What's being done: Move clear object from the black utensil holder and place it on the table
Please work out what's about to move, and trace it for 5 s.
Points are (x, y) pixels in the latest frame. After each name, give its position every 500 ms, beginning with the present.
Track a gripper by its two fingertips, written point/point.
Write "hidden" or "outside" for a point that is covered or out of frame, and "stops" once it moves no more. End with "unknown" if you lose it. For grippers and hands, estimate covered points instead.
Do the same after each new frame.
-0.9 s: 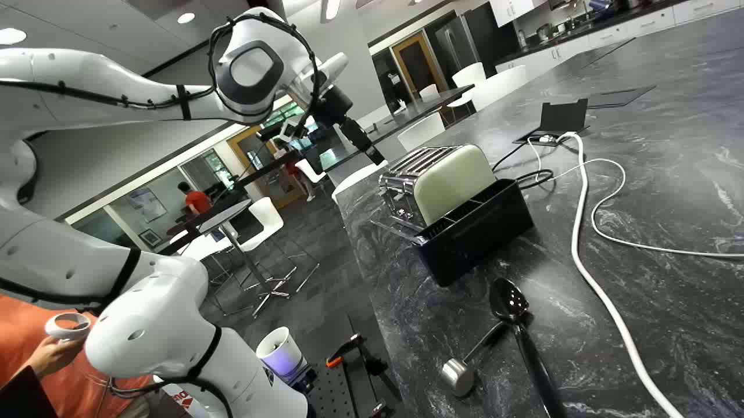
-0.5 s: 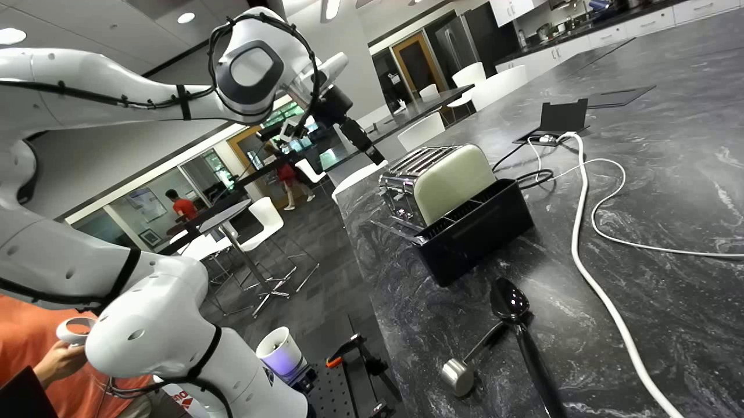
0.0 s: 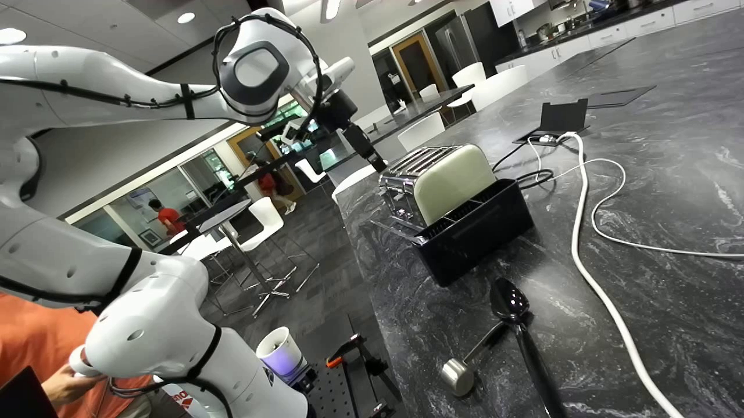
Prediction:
clear plastic scoop: (421, 240) (421, 240) (421, 240) (421, 240) (421, 240) (421, 240) (424, 235) (416, 210) (401, 173) (402, 164) (411, 171)
white VR controller: (86, 365) (68, 403) hidden hidden hidden hidden hidden hidden hidden (7, 382) hidden
gripper: (384, 168)/(379, 162) (393, 190)/(398, 174) (390, 227)/(409, 200) (379, 250)/(407, 218) (381, 233)/(411, 202) (393, 223)/(412, 202) (400, 209)/(403, 207) (388, 190)/(389, 189) (363, 157)/(363, 156) (353, 153)/(353, 152) (369, 171)/(369, 170)

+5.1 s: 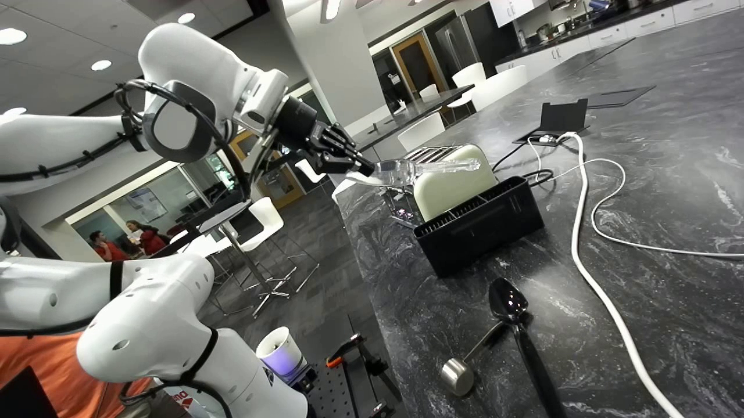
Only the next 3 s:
clear plastic scoop: (413, 172) (448, 182) (467, 216) (479, 256) (487, 271) stops
gripper: (373, 170)/(373, 169) (413, 177)/(413, 177) (437, 215)/(437, 214) (449, 254)/(448, 254) (458, 271)/(453, 260) (457, 254)/(445, 230) (415, 218)/(406, 198)

